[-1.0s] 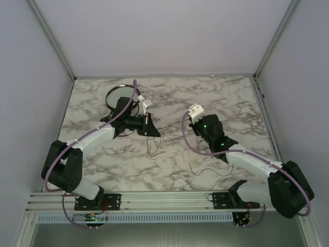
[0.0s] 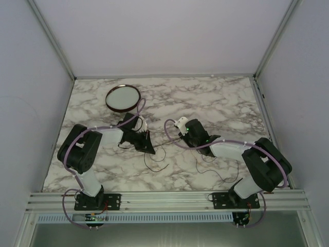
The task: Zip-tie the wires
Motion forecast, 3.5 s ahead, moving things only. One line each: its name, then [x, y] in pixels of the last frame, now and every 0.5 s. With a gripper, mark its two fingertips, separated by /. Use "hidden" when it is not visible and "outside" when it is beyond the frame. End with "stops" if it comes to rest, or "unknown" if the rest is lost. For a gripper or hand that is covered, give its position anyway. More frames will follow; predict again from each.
robot's left gripper: [155, 153]/[155, 153] [154, 150]/[156, 150] [148, 146]/[157, 146] [130, 124]/[143, 123] [106, 120]/[119, 114] [93, 124]/[108, 117] [90, 136]/[107, 130] [96, 121]/[114, 119]
robot's right gripper: [188, 140]/[190, 137] [183, 142]/[190, 135] [187, 129]/[199, 121] [216, 114]/[234, 115] [231, 124]/[249, 128] [231, 123]/[249, 127] [233, 119]/[251, 124] [233, 119]/[251, 124]

